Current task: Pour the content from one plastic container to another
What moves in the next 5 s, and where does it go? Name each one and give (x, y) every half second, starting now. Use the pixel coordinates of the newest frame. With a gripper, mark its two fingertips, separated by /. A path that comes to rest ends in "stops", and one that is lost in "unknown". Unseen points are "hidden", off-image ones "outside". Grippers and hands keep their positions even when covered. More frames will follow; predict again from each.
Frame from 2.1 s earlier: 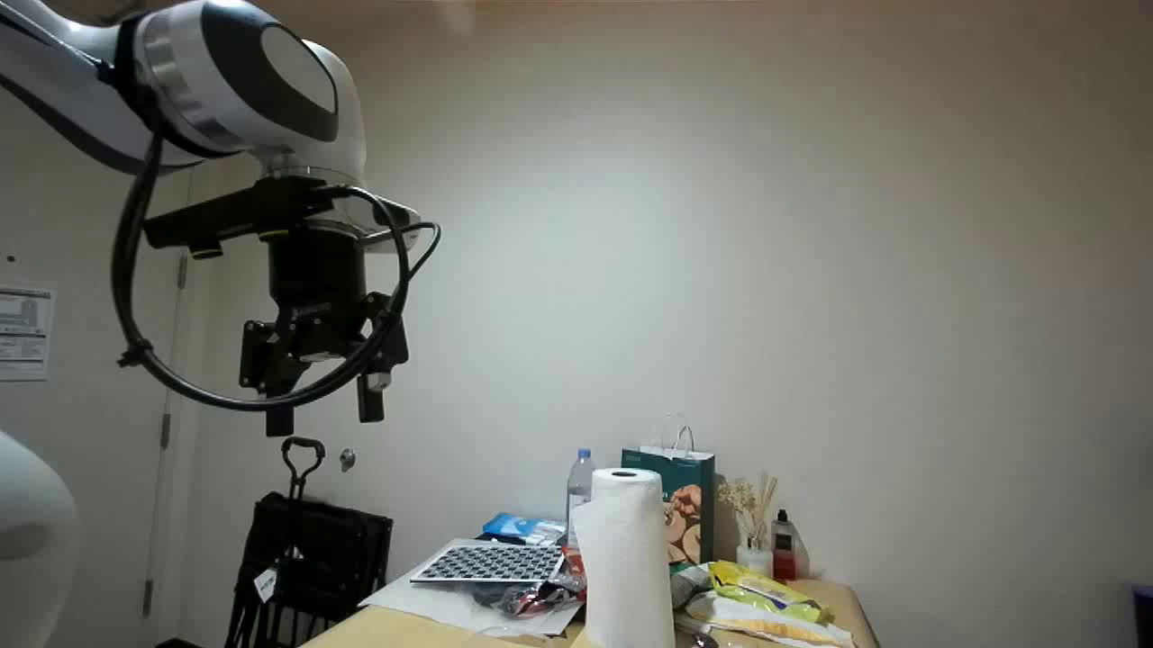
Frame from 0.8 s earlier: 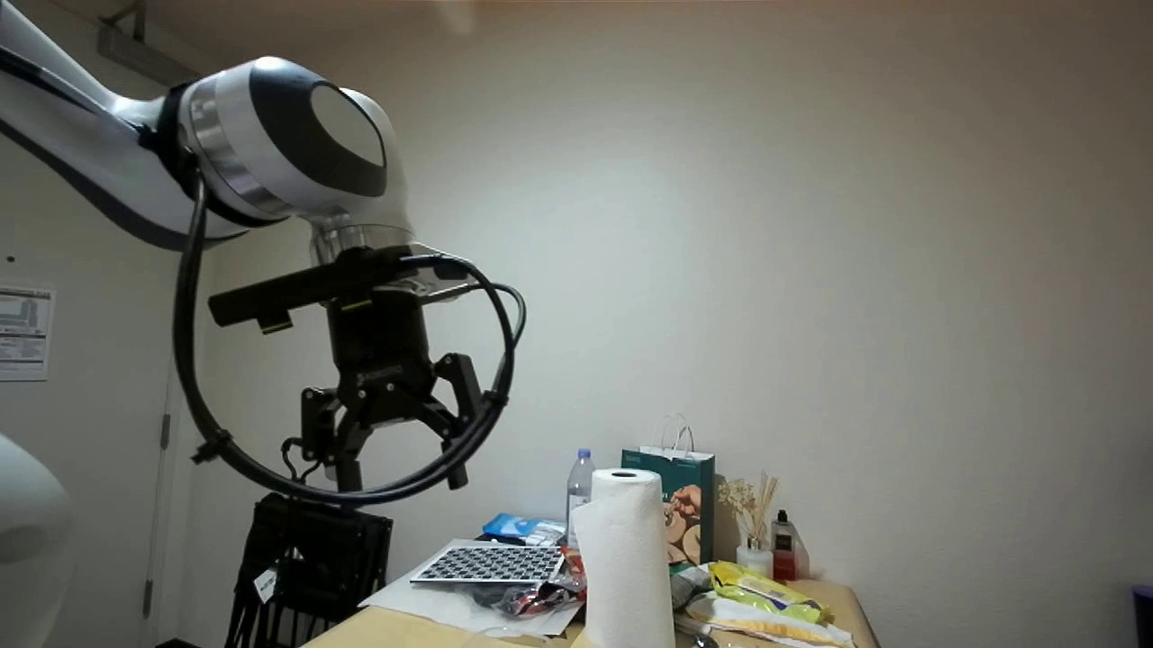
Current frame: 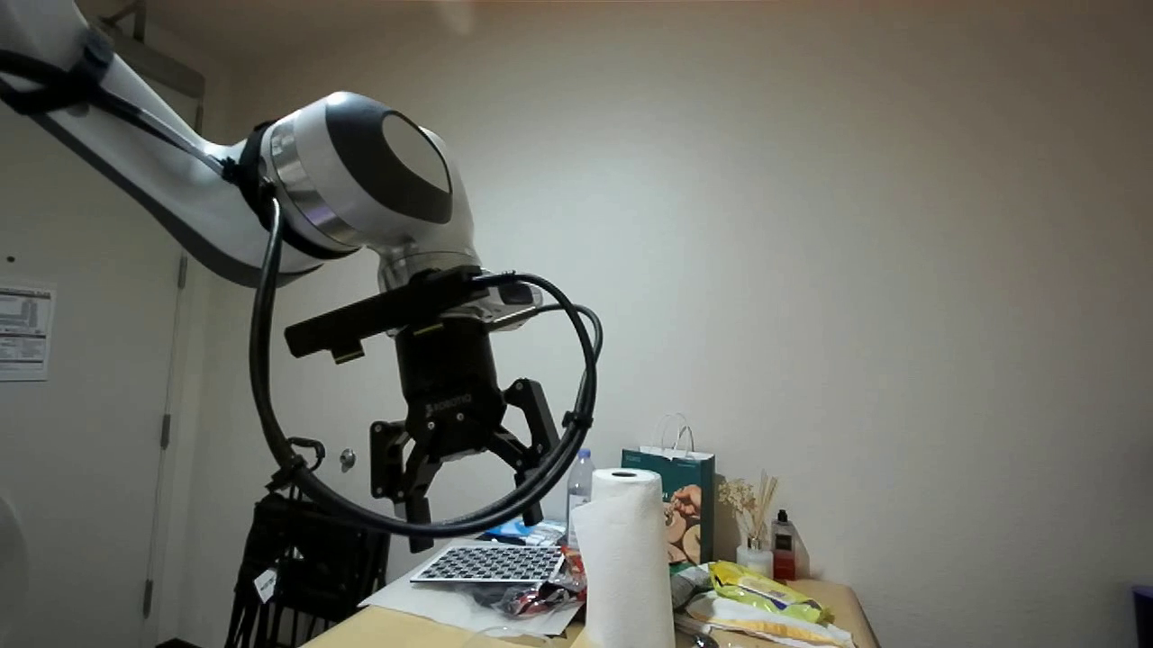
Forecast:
gripper: (533, 524)/(432, 549) outside outside outside outside outside outside outside outside outside outside

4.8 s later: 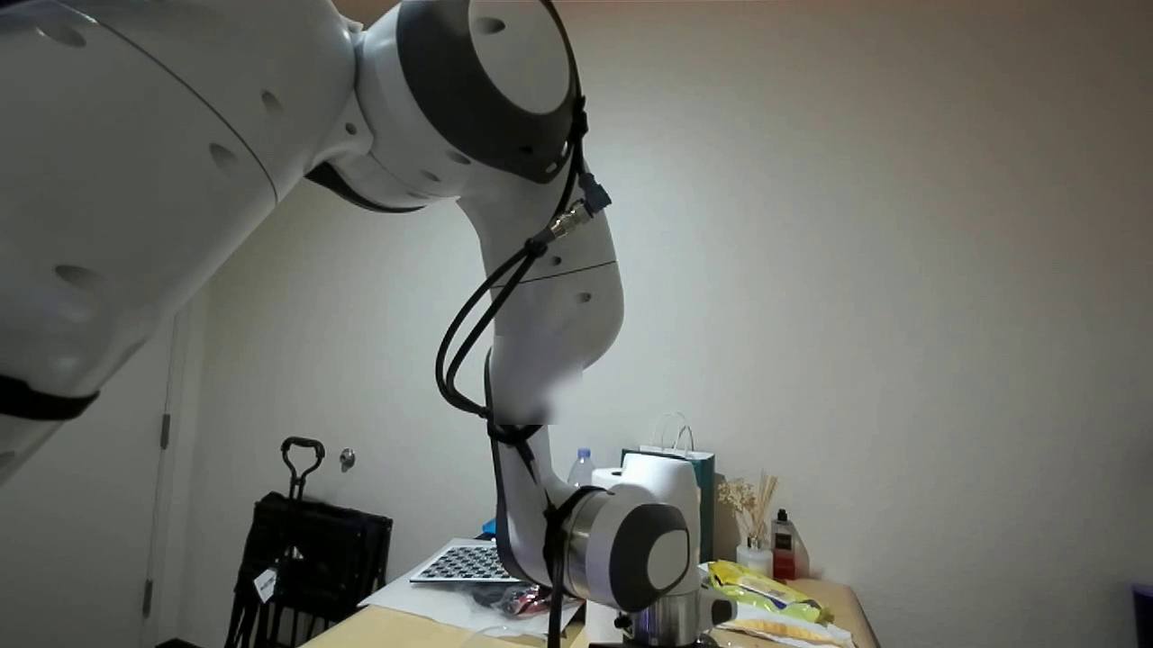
clear plastic container with red pieces: hidden hidden hidden (597, 595) (553, 592) (538, 602) (515, 594) (530, 586) (546, 522) (531, 496) (514, 544)
gripper: outside outside (651, 642)/(646, 642) (631, 580)/(627, 581) (575, 569)/(571, 570) (564, 582)/(560, 583) (534, 575)/(530, 575) (552, 568)/(548, 568) (575, 508)/(572, 509) (555, 480)/(552, 482) (542, 515)/(538, 516)

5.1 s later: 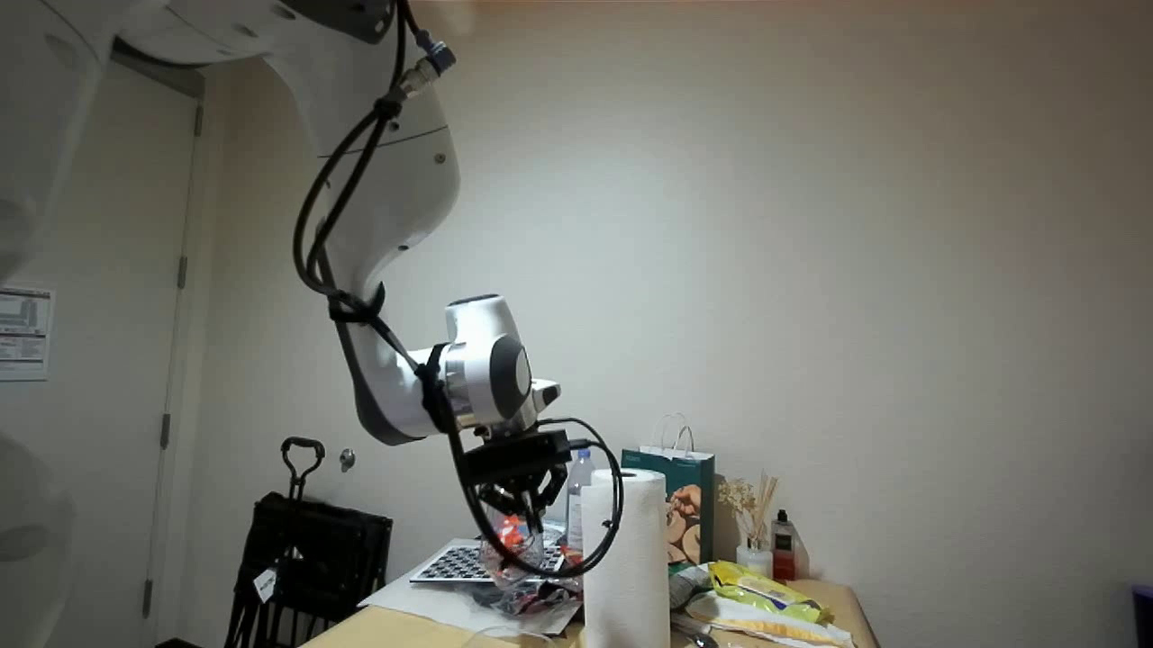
clear plastic container with red pieces: (512, 551) (511, 573) (549, 569) (573, 569) hidden hidden hidden hidden hidden hidden hidden
gripper: (537, 529)/(533, 530) (531, 555)/(526, 556) (555, 523)/(551, 525) (559, 517)/(555, 519) (575, 525)/(561, 533) (669, 560)/(627, 596) (685, 587)/(622, 639) (743, 609)/outside (750, 620)/outside outside outside

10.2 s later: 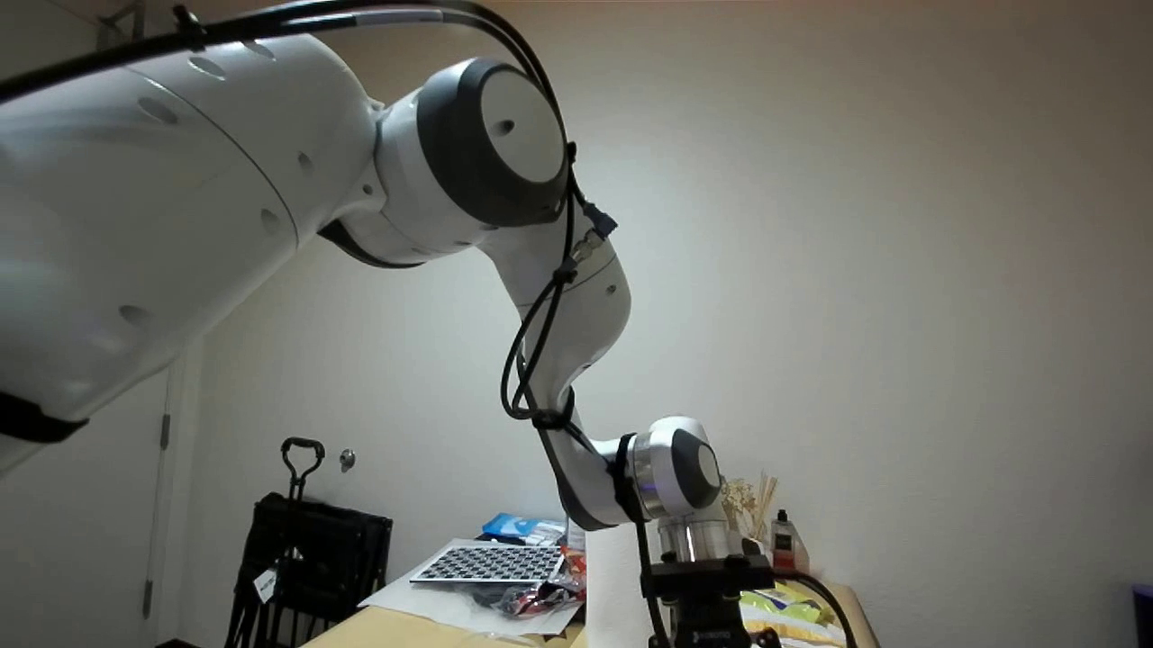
clear plastic container with red pieces: hidden hidden hidden hidden hidden hidden hidden (679, 628) (684, 613) (640, 588) (594, 565)
gripper: outside outside outside outside outside outside outside (727, 645)/(721, 646) (722, 598)/(716, 599) (689, 588)/(684, 590) (623, 554)/(618, 555)

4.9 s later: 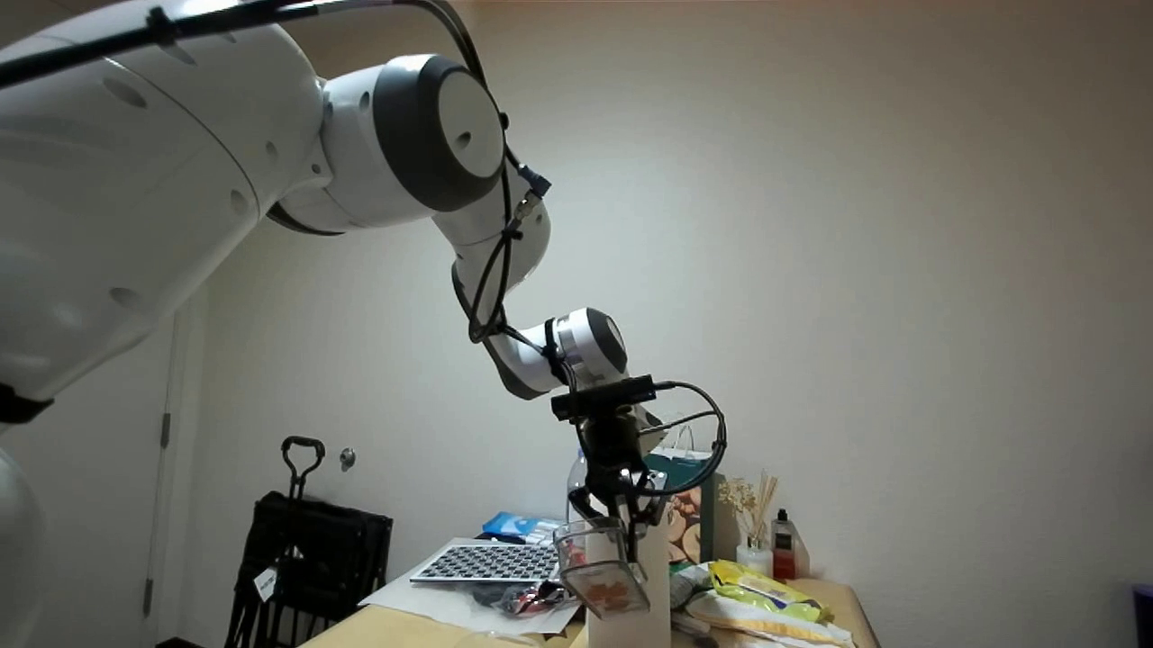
clear plastic container with red pieces: (602, 569) (576, 557) (562, 554) (520, 534) (484, 526) (468, 527) (465, 548) (462, 568) (468, 580) (500, 569) (506, 549)
gripper: (637, 561)/(631, 562) (617, 544)/(611, 545) (602, 538)/(596, 540) (558, 503)/(552, 504) (527, 489)/(521, 490) (508, 492)/(502, 493) (475, 487)/(469, 488) (503, 516)/(497, 517) (515, 544)/(510, 546) (541, 517)/(536, 519) (533, 472)/(530, 474)

